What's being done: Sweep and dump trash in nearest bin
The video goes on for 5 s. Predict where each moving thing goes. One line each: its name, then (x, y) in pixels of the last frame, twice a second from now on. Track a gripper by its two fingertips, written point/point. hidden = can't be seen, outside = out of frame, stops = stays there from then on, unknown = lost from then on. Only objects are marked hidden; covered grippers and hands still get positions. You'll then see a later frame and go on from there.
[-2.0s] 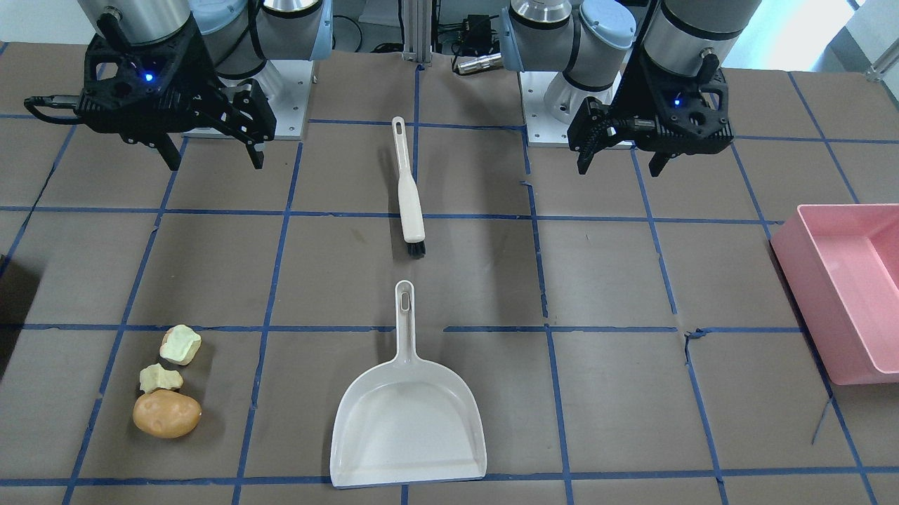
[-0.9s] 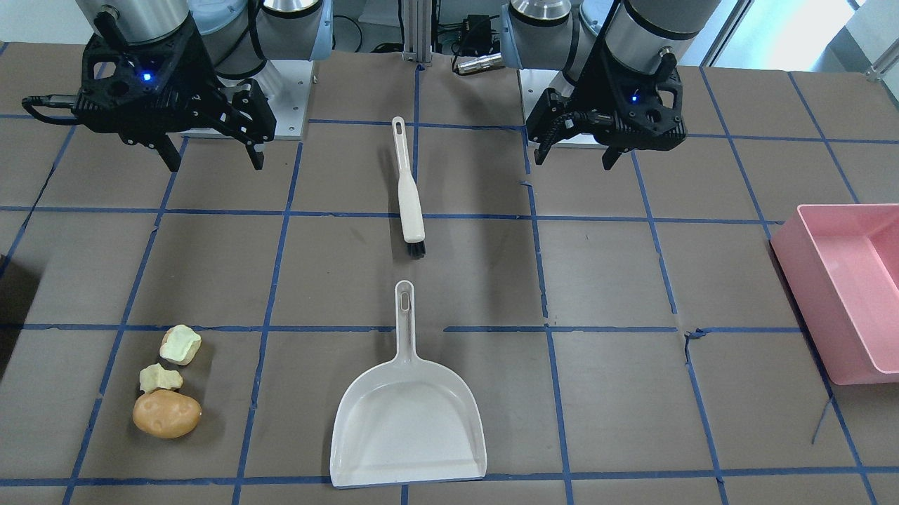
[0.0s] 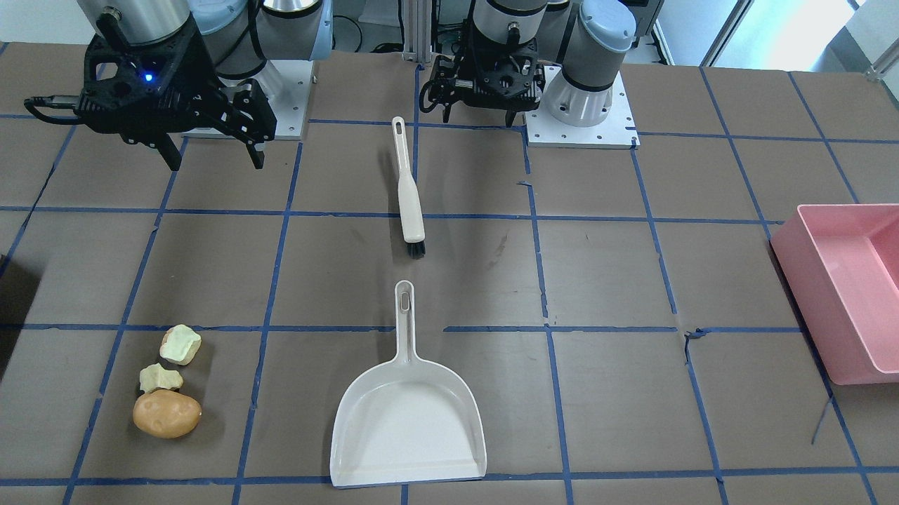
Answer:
robot's left gripper: (505, 125)/(448, 122) (480, 141)/(426, 142) (460, 140)/(411, 144) (430, 143)/(383, 144) (414, 155)/(369, 156) (420, 155)/(376, 157) (417, 149)/(374, 152) (419, 148)/(376, 151) (412, 153)/(385, 155) (405, 154)/(393, 155) (420, 146)/(407, 147)

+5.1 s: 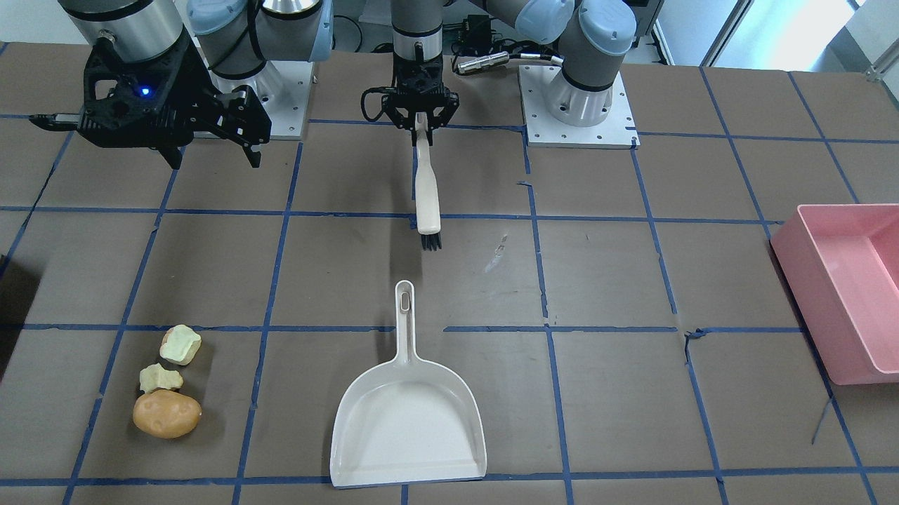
white brush with black bristles: (427, 187) (477, 212) (527, 238) (570, 260) (570, 260) (570, 259) (569, 259) (568, 258) (563, 258) (557, 258) (493, 281)
white dustpan: (407, 410) (407, 410) (407, 410) (407, 410) (407, 410) (407, 410) (407, 410) (407, 410) (376, 411) (339, 413) (256, 391)
robot's left gripper: (429, 145)/(416, 146) (475, 155)/(461, 156) (536, 188)/(522, 189) (560, 200)/(546, 201) (561, 198)/(547, 199) (562, 197)/(547, 198) (561, 197)/(547, 198) (559, 198)/(545, 198) (559, 198)/(544, 198) (557, 198)/(543, 199) (518, 207)/(502, 206)
robot's right gripper: (255, 163)/(184, 165) (266, 165)/(195, 167) (311, 199)/(246, 204) (402, 253)/(343, 259) (427, 294)/(373, 300) (426, 311)/(375, 317) (426, 316)/(376, 321) (419, 322)/(384, 326) (410, 327)/(391, 329) (381, 330)/(361, 332) (245, 284)/(223, 290)

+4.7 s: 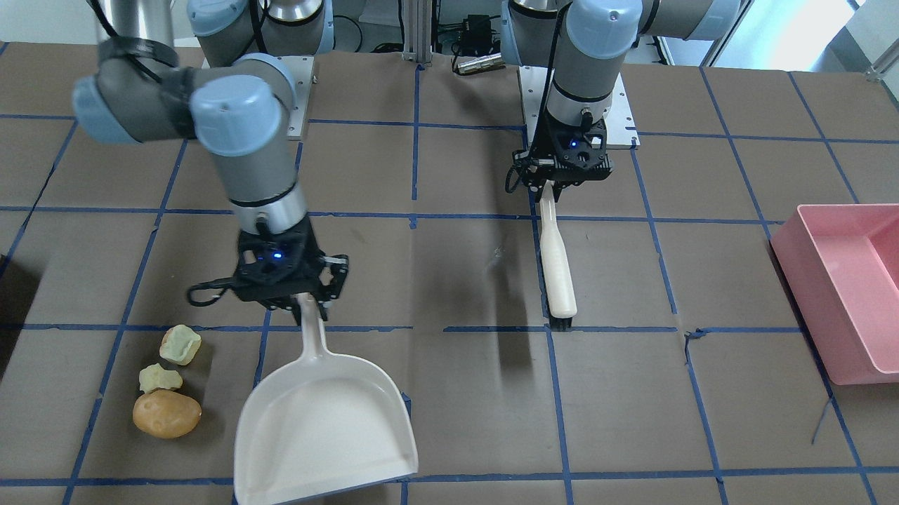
white brush with black bristles: (555, 258) (447, 297) (340, 337) (288, 362) (236, 387) (215, 353) (191, 325) (157, 315) (146, 316) (154, 326) (172, 346)
white dustpan: (323, 414) (207, 375) (90, 335) (67, 339) (45, 344) (52, 349) (59, 357) (69, 374) (75, 381) (79, 380) (83, 379)
round brown bread roll: (167, 414) (167, 414) (167, 414) (167, 414) (167, 414) (153, 413) stops
pale yellow-green food chunk: (180, 344) hidden hidden hidden (180, 344) (178, 343) (177, 342) hidden hidden hidden (150, 331)
small pale bread scrap: (160, 377) (160, 377) (160, 377) (160, 377) (160, 377) (158, 372) (152, 369) (132, 370) (124, 369) stops
robot's left gripper: (551, 199)/(536, 200) (472, 223)/(456, 222) (361, 267)/(344, 266) (300, 301)/(283, 298) (266, 322)/(249, 320) (247, 301)/(231, 299) (223, 268)/(209, 266) (193, 261)/(178, 257) (163, 247)/(148, 242) (170, 231)/(155, 226) (215, 286)/(198, 283)
robot's right gripper: (328, 318)/(307, 322) (194, 258)/(171, 265) (46, 239)/(21, 251) outside outside outside outside outside outside outside outside

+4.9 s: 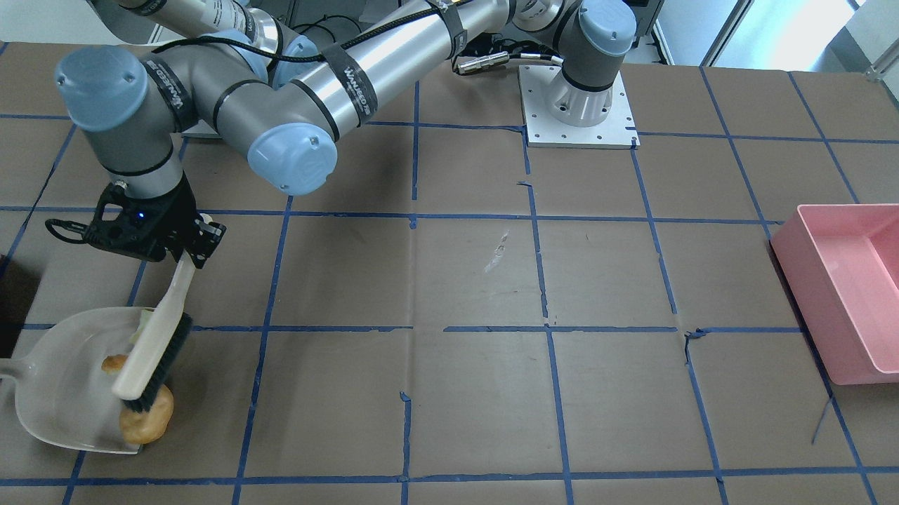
white brush with black bristles: (160, 334) (201, 377) (185, 377) (160, 369) (174, 361) (219, 351) (264, 341) (317, 307) (374, 263) (421, 226) (412, 224)
round brown bread roll: (146, 414) (157, 411) (147, 409) (132, 406) (118, 404) (104, 402) (90, 400) hidden hidden hidden hidden
robot's left gripper: (201, 267)/(184, 263) (236, 319)/(220, 316) (241, 335)/(226, 333) (212, 320)/(196, 317) (180, 292)/(164, 288) (181, 267)/(166, 263) (269, 269)/(252, 266) (376, 251)/(360, 250) (430, 197)/(415, 197) (426, 162)/(412, 162) (416, 164)/(402, 164)

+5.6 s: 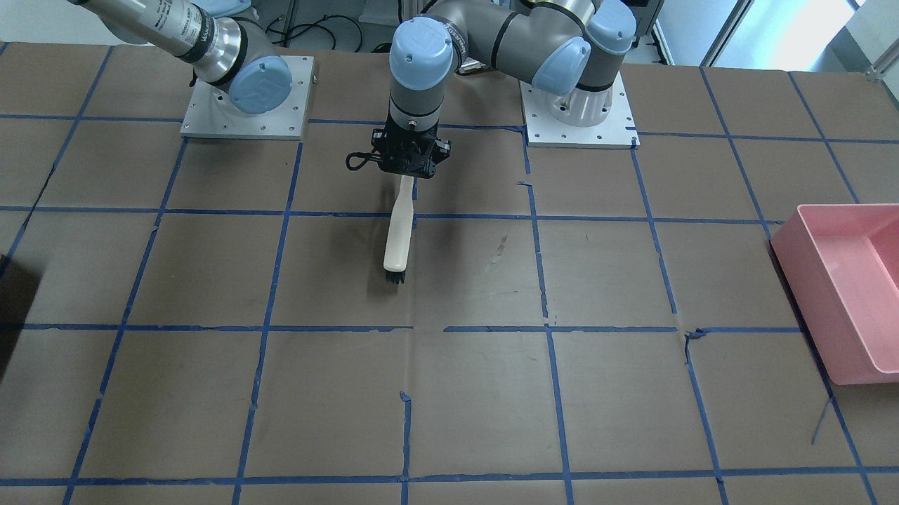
white brush with black bristles: (400, 223) (409, 223) (415, 220) (419, 211) (423, 202) (423, 196) (419, 194) (414, 192) (408, 189) (402, 186) (398, 184)
white dustpan: hidden hidden hidden hidden hidden (130, 348) (154, 368) (174, 385) (173, 393) (172, 401) (203, 409)
robot's left gripper: (415, 171)/(402, 169) (423, 172)/(410, 171) (425, 172)/(412, 170) (425, 172)/(412, 170) (424, 154)/(412, 153) (427, 143)/(414, 143) (421, 142)/(409, 142) (420, 144)/(408, 143) (432, 144)/(395, 139) (431, 146)/(385, 139) (468, 166)/(418, 156)
robot's right gripper: outside outside outside outside outside (94, 267)/(71, 280) (117, 284)/(94, 298) (120, 292)/(98, 305) (119, 292)/(97, 306) (121, 296)/(98, 308) (185, 306)/(163, 312)

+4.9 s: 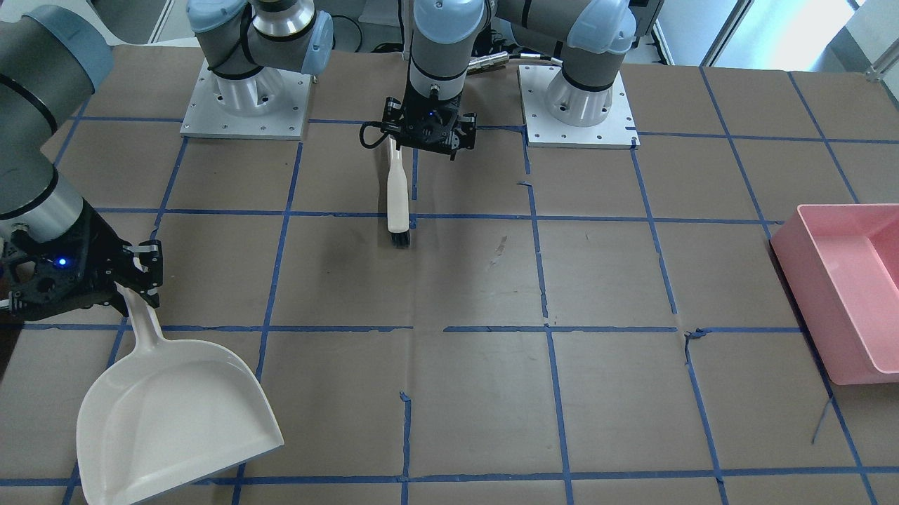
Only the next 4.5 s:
white dustpan: (171, 407) (281, 414) (368, 410) (395, 408) stops
robot's left gripper: (452, 158)/(403, 149) (520, 178)/(462, 170) (630, 178)/(564, 170) (663, 159)/(596, 153) (663, 160)/(596, 154) (666, 165)/(600, 161) (656, 177)/(592, 173) (664, 179)/(597, 175) (660, 180)/(591, 172) (657, 180)/(589, 172)
robot's right gripper: (159, 304)/(136, 311) (267, 310)/(245, 316) (369, 314)/(348, 318) (400, 315)/(381, 317) (406, 321)/(387, 322) (405, 322)/(387, 323) (420, 319)/(369, 322) (360, 293)/(297, 295) (271, 195)/(200, 193) (254, 178)/(183, 173)

